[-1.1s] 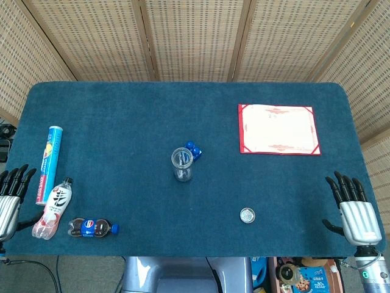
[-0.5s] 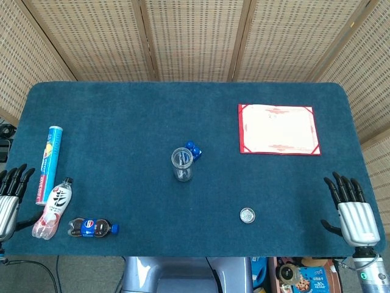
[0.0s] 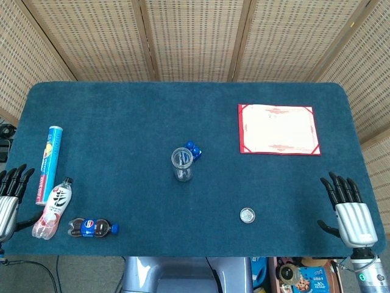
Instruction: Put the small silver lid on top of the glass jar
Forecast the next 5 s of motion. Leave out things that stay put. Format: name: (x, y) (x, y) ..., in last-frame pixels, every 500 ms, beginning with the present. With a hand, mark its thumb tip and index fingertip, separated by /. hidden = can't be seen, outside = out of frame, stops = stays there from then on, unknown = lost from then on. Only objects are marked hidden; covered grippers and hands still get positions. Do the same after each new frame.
left robot hand: (43, 212)/(34, 169) (43, 211)/(34, 169) (42, 211)/(33, 168) (44, 211)/(36, 169) (46, 212)/(38, 170) (46, 212)/(39, 170) stops
right robot hand: (318, 222)/(321, 179) (306, 220)/(304, 190) (263, 219)/(259, 201) (247, 216)/(243, 201) (246, 218)/(243, 208) (245, 219)/(243, 211) (245, 219)/(244, 211) (247, 218)/(246, 211) stops

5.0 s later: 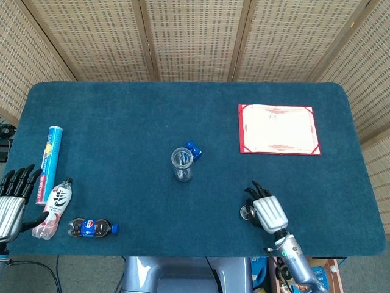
small silver lid: (247, 212) (251, 195) (240, 173) (219, 162) (199, 157) (185, 155) (177, 155) (177, 155) (180, 157) stops
left robot hand: (48, 212)/(41, 170) (47, 212)/(40, 169) (45, 210)/(35, 168) (44, 206)/(33, 163) (44, 201)/(33, 158) stops
right robot hand: (247, 215)/(248, 210) (251, 198)/(252, 192) (242, 176)/(241, 170) (222, 164)/(219, 158) (201, 159)/(198, 152) (187, 158)/(183, 151) (179, 157)/(175, 150) (180, 158)/(175, 150) (182, 159)/(177, 152) (183, 160)/(178, 151) (188, 159)/(180, 143)

